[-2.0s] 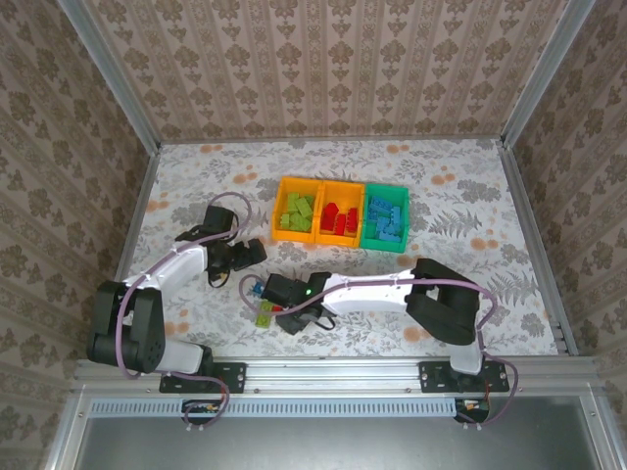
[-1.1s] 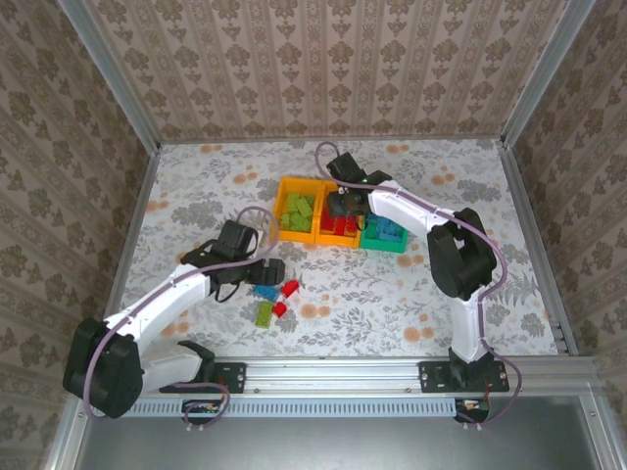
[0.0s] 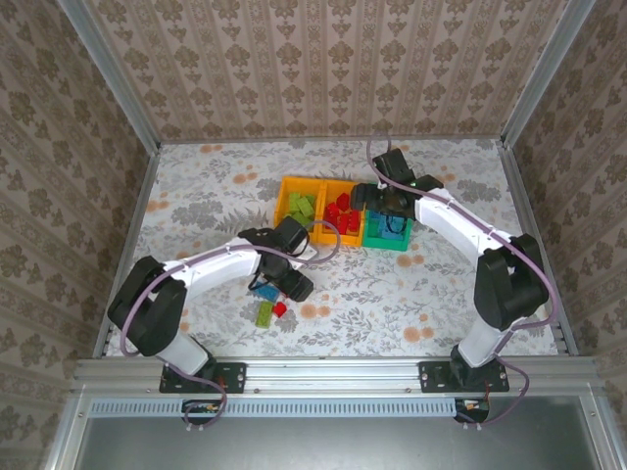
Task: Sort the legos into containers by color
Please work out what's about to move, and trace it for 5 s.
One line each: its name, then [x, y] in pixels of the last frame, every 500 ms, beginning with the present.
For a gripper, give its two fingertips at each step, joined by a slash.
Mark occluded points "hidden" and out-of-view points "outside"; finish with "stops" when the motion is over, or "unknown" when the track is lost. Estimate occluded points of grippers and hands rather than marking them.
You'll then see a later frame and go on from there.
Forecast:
red lego brick: hidden hidden [291, 290] hidden [343, 218] [343, 220] [343, 220] [343, 220] [343, 220] hidden [343, 221]
small red lego brick: [279, 309] [279, 309] [279, 309] [279, 309] [279, 309] [279, 309] [279, 309] hidden [297, 284] hidden hidden
robot's left gripper: [284, 277]/[303, 293] [283, 284]/[298, 297] [290, 282]/[297, 289] [321, 213]/[328, 217] [331, 203]/[346, 207] [304, 190]/[335, 190] [244, 210]/[275, 203] [231, 219]/[263, 211] [224, 245]/[256, 237] [229, 280]/[264, 277] [239, 301]/[273, 302]
robot's right gripper: [357, 201]/[387, 205] [364, 202]/[394, 207] [373, 201]/[403, 208] [378, 209]/[408, 217] [377, 222]/[406, 228] [306, 298]/[331, 278] [271, 330]/[293, 303] [276, 325]/[291, 304] [291, 304]/[299, 295] [324, 232]/[334, 228] [341, 208]/[355, 205]

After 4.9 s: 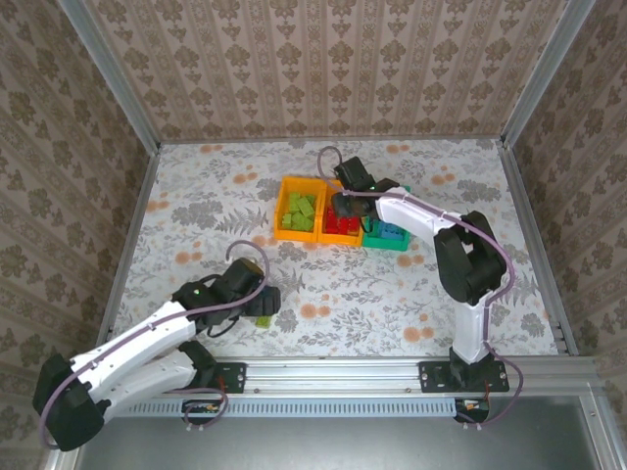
lime green lego brick: [265, 313] hidden hidden hidden hidden hidden [293, 204] stops
robot's left gripper: [237, 298]/[272, 298] [248, 311]/[277, 314] [262, 314]/[273, 316] [269, 276]/[280, 277] [278, 215]/[288, 215] [285, 194]/[305, 194] [269, 178]/[300, 176] [238, 198]/[269, 192] [224, 218]/[255, 209] [220, 240]/[251, 231] [220, 243]/[251, 234]
robot's right gripper: [339, 207]/[352, 204] [333, 206]/[360, 202] [345, 194]/[375, 193] [348, 214]/[377, 212] [307, 283]/[331, 265] [292, 306]/[315, 285] [262, 306]/[280, 279] [264, 299]/[270, 285] [283, 270]/[290, 261] [375, 211]/[386, 210] [386, 217]/[397, 218]

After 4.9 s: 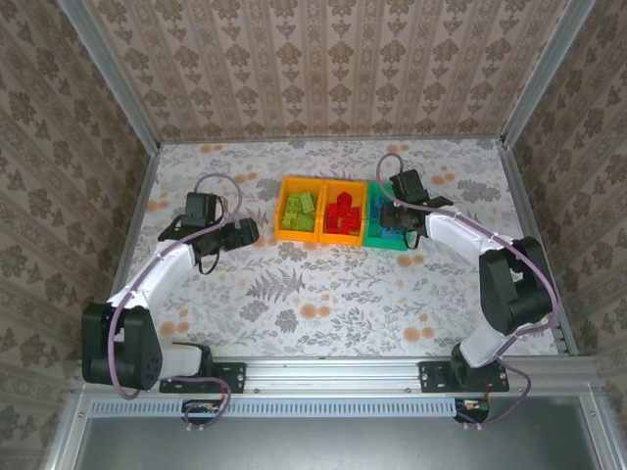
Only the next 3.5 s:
robot's left gripper: [220, 242]/[251, 233] [220, 244]/[251, 235] [219, 244]/[251, 235] [205, 243]/[239, 236] [194, 242]/[229, 237] [189, 225]/[224, 225] [181, 229]/[215, 226] [182, 227]/[216, 225]
robot's right gripper: [386, 217]/[397, 218] [378, 214]/[401, 216] [388, 214]/[423, 213] [438, 240]/[474, 243] [426, 216]/[461, 218] stops

